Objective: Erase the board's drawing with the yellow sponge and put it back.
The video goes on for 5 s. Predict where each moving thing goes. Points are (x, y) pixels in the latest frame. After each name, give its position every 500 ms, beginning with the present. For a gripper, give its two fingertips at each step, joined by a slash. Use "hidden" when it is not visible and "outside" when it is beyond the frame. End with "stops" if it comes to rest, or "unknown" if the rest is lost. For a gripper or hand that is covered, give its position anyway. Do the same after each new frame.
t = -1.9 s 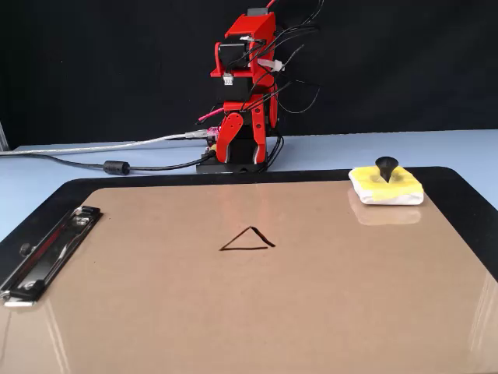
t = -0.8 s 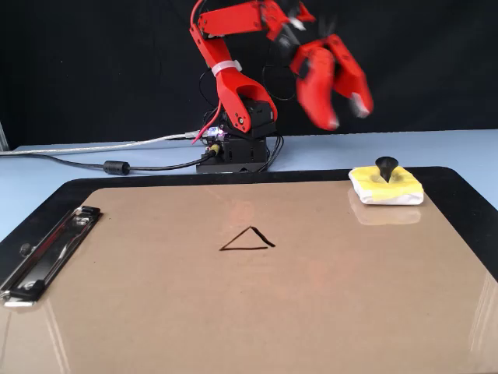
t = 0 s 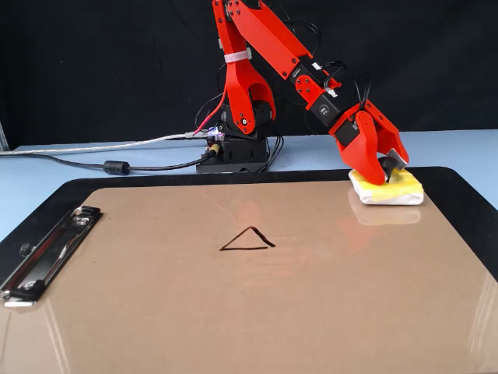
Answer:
yellow sponge with black knob: (387, 185) (387, 185) (379, 181) (295, 171) (252, 203) (241, 235) (240, 245) (259, 236) (265, 222) (274, 242) (255, 238)
red robot gripper: (383, 183)/(404, 166) (384, 185)/(402, 169) (375, 178)/(391, 163) (285, 165)/(309, 160) (239, 197)/(265, 196) (225, 229)/(253, 229) (224, 240)/(252, 240) (244, 232)/(272, 232) (252, 218)/(279, 217) (261, 239)/(289, 238) (241, 232)/(268, 231)

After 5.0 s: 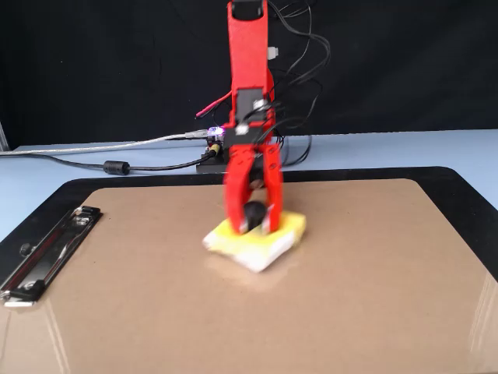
yellow sponge with black knob: (255, 238) (240, 245) (236, 248) (249, 243) (262, 239) (264, 224) (263, 216) (275, 240) (303, 164) (392, 161) (407, 178)
red robot gripper: (241, 232)/(268, 231) (224, 239)/(252, 240) (220, 242)/(248, 243) (234, 238)/(262, 239) (248, 235)/(276, 235) (251, 220)/(277, 219) (251, 213)/(276, 212) (261, 235)/(289, 233) (295, 163)/(319, 157) (390, 160)/(405, 146) (407, 178)/(421, 164)

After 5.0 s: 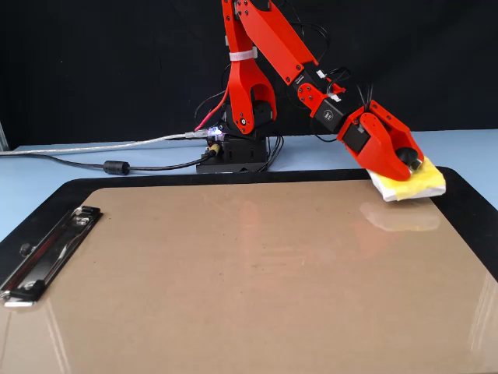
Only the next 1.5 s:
yellow sponge with black knob: (407, 178) (405, 187) stops
red robot gripper: (407, 178)/(421, 164) (378, 134)/(399, 118) (287, 139)/(319, 132) (230, 163)/(265, 163)

